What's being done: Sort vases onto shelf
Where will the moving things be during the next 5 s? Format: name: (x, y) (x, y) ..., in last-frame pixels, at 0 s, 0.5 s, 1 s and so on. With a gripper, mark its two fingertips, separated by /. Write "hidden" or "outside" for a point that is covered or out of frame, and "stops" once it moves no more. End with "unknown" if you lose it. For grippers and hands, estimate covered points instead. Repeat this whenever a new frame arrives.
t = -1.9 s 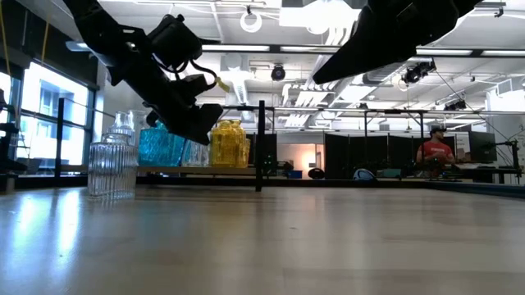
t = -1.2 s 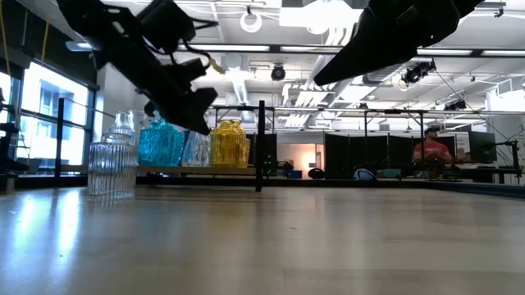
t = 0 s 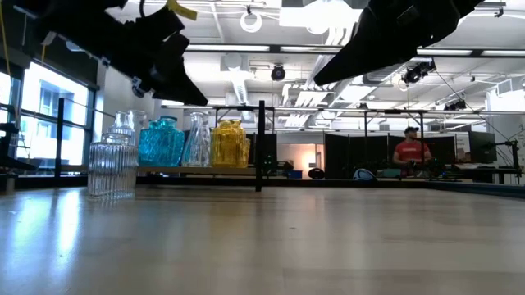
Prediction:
robot's left gripper: (206, 102)/(206, 102) (200, 104)/(200, 104) (185, 85)/(185, 85) (169, 63)/(169, 63) (152, 51)/(152, 51) outside outside outside outside outside outside
robot's right gripper: (315, 82)/(314, 82) (315, 82)/(315, 82) (298, 72)/(298, 72) (255, 75)/(257, 80) (256, 77)/(259, 85) (260, 84)/(262, 91) (261, 87)/(263, 93) stops

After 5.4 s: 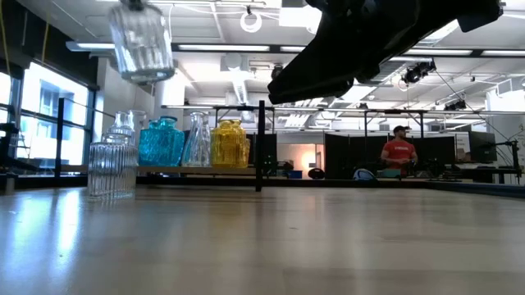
clear patterned glass vase: (142, 42) (181, 99) (185, 120) (187, 136) (187, 139) (188, 140) stops
robot's left gripper: (140, 11)/(139, 10) (177, 77)/(177, 76) (182, 101)/(182, 101) (183, 119)/(183, 118) (183, 119)/(183, 119) (183, 119)/(183, 119) (183, 119)/(184, 119) (187, 123)/(188, 123) (185, 124)/(188, 123) (191, 114)/(196, 112) (177, 99)/(178, 98)

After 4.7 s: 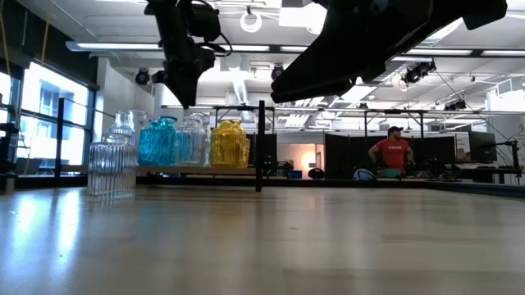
robot's left gripper: (186, 108)/(191, 106) (190, 105)/(190, 105) (189, 129)/(189, 129) (190, 130)/(190, 130) (188, 127)/(188, 127) (161, 57)/(161, 57) outside outside outside outside (39, 51)/(38, 51)

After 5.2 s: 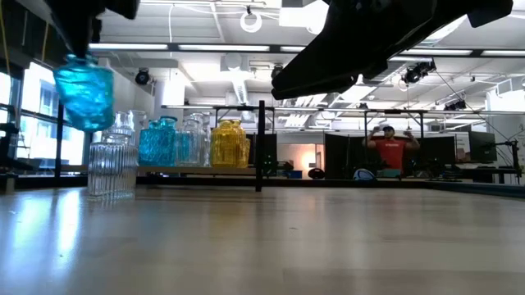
blue tapered glass vase: (85, 93) (132, 110) (139, 123) (136, 142) (132, 152) (132, 160) (134, 162) (136, 162) (139, 162) (145, 162) (150, 163)
robot's left gripper: (83, 60)/(82, 60) (139, 85)/(139, 85) (134, 92)/(134, 91) (122, 124)/(122, 123) (125, 124)/(125, 124) (125, 129)/(129, 124) (128, 118)/(132, 109) (127, 137)/(128, 131) (135, 140)/(136, 138) (136, 139)/(136, 138) (146, 138)/(149, 135)

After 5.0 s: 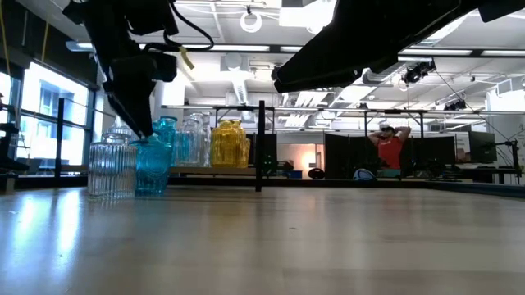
blue tapered glass vase: (150, 163) (150, 163) (149, 153) (149, 143) stops
robot's left gripper: (146, 138)/(149, 135) (154, 140)/(156, 139) (147, 128)/(150, 128) (151, 118)/(158, 118) (149, 119)/(156, 119) (150, 124)/(157, 125) (149, 123)/(158, 125) (151, 108)/(161, 111) (156, 105)/(157, 105) (152, 127)/(152, 127) (150, 129)/(150, 129)

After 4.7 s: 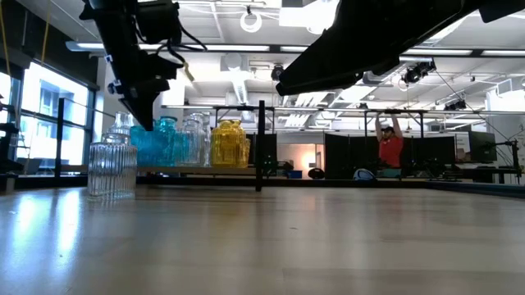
clear ribbed glass vase: (112, 166) (112, 166) (112, 166) (112, 166) (112, 166) (111, 166) (107, 166) (107, 167) (107, 167) (106, 167) (96, 168)
robot's left gripper: (150, 129)/(150, 129) (150, 123)/(150, 123) (125, 109)/(125, 109) (112, 124)/(122, 115) (109, 142)/(121, 135) (104, 142)/(106, 140) (100, 129)/(98, 127) (105, 129)/(105, 127) (110, 135)/(112, 135) (116, 141)/(119, 141) (102, 143)/(98, 143)

